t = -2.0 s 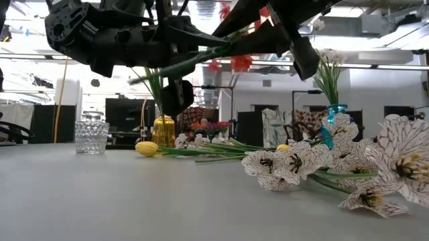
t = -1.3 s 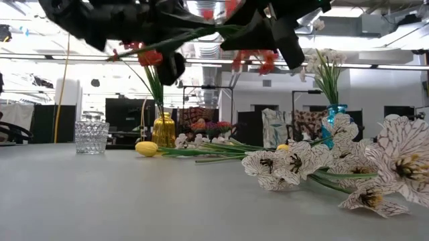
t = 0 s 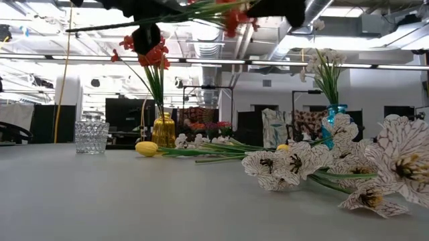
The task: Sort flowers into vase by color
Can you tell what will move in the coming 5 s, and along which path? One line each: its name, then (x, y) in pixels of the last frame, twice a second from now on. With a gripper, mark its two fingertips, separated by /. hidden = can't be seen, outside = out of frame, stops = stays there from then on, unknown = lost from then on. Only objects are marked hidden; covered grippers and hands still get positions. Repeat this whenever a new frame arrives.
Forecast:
red flower bunch: (191, 15) hidden hidden hidden hidden hidden (193, 45) (191, 50) (190, 53) (192, 56) (192, 56)
robot's left gripper: (185, 15)/(185, 15) outside outside outside (175, 31)/(175, 31) (185, 54)/(185, 54) (194, 58)/(194, 58) (186, 66)/(186, 66) (185, 64)/(185, 64) (189, 71)/(189, 71) (184, 73)/(184, 73)
robot's right gripper: (247, 15)/(251, 5) (266, 18)/(271, 10) (252, 35)/(256, 32) (244, 46)/(248, 46) (244, 52)/(248, 51) (245, 62)/(249, 61) stops

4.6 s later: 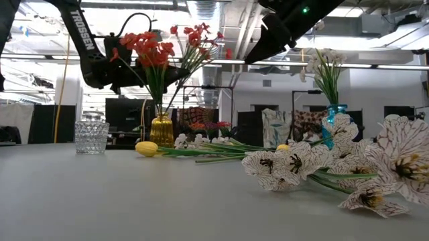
red flower bunch: (192, 56) (192, 56) (192, 54) (192, 54) (188, 60) (197, 72) (205, 81) (209, 81) (209, 82) stops
robot's left gripper: (188, 71)/(188, 71) (185, 73)/(185, 73) (188, 71)/(188, 71) (187, 71)/(187, 71) (183, 78)/(183, 78) (184, 79)/(184, 77) (177, 77)/(178, 73) (177, 75)/(177, 72) (177, 76)/(178, 72) (177, 76)/(178, 72) (176, 70)/(177, 67)
robot's right gripper: (245, 63)/(250, 62) (245, 63)/(250, 62) (245, 63)/(250, 62) (245, 63)/(250, 62) (245, 63)/(250, 62) (245, 63)/(250, 62) (245, 63)/(250, 62) (245, 62)/(250, 62) (213, 70)/(221, 73) (189, 79)/(200, 83) (189, 78)/(200, 82)

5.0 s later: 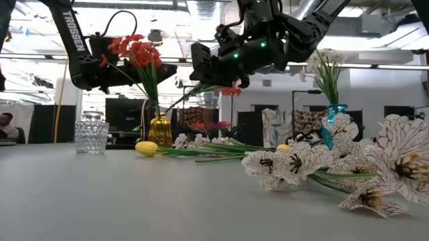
robot's left gripper: (176, 71)/(177, 67) (180, 61)/(181, 57) (190, 61)/(190, 56) (196, 54)/(196, 48) (192, 72)/(194, 68) (197, 77)/(199, 75) (197, 78)/(200, 78) (200, 79)/(202, 78) (201, 87)/(204, 87) stops
robot's right gripper: (189, 79)/(200, 83) (189, 79)/(200, 82) (189, 78)/(200, 82) (189, 78)/(199, 82) (198, 59)/(208, 63) (214, 38)/(222, 43) stops

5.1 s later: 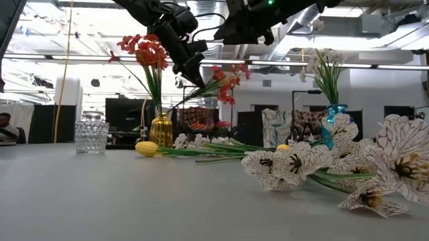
red flower bunch: (214, 86) (213, 85) (211, 79) (207, 70) (199, 55) (190, 41) (185, 44) (183, 50) (182, 54) (182, 63) (186, 73)
robot's left gripper: (202, 87)/(202, 87) (202, 86)/(202, 86) (199, 74)/(199, 74) (196, 65)/(196, 65) (192, 53)/(192, 53) (183, 38)/(183, 38) (176, 47)/(176, 47) (175, 52)/(175, 52) (174, 56)/(174, 56) (172, 55)/(174, 54) (158, 26)/(162, 24)

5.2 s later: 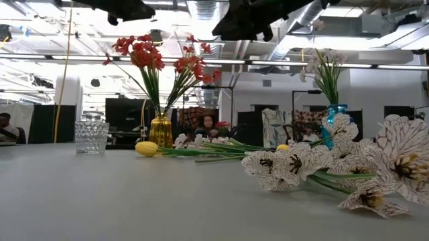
small white flower bunch: (221, 145) (221, 145) (221, 145) (221, 145) (221, 145) (224, 145) (219, 141) (249, 79) (279, 16) (297, 5) (311, 7)
white veined lily bunch: (349, 166) (349, 166) (349, 166) (349, 166) (349, 166) (349, 166) (356, 171) stops
robot's left gripper: (152, 17)/(155, 14) (138, 28)/(137, 23) (146, 29)/(141, 20) (154, 58)/(150, 51) (165, 75)/(161, 69) (167, 81)/(163, 76) (167, 81)/(164, 75) (168, 80)/(164, 74) (171, 74)/(168, 67) (172, 73)/(169, 67) (176, 68)/(174, 61)
robot's right gripper: (212, 34)/(221, 39) (213, 32)/(221, 38) (234, 78)/(242, 82) (232, 134)/(241, 132) (231, 147)/(239, 145) (231, 156)/(239, 154) (231, 151)/(232, 150) (226, 89)/(228, 89) (260, 15)/(261, 16) (295, 11)/(297, 12) outside

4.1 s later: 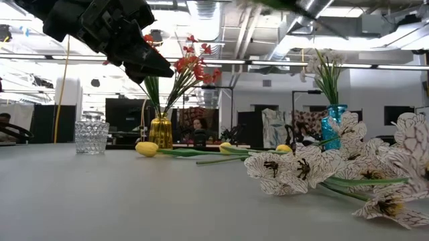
small white flower bunch: (285, 4) (300, 6) (314, 8) (334, 13) (325, 22) (321, 27) (319, 32) (317, 37) (322, 50) (329, 57) (335, 55)
robot's left gripper: (172, 73)/(169, 67) (174, 72)/(171, 65) (176, 68)/(175, 62) stops
robot's right gripper: (271, 4)/(272, 5) (282, 16)/(284, 17) outside outside (319, 31)/(320, 32) (322, 32)/(323, 32) (314, 45)/(315, 46) (316, 52)/(318, 53) (318, 59)/(321, 59) (319, 62)/(331, 61) (335, 57)/(349, 55)

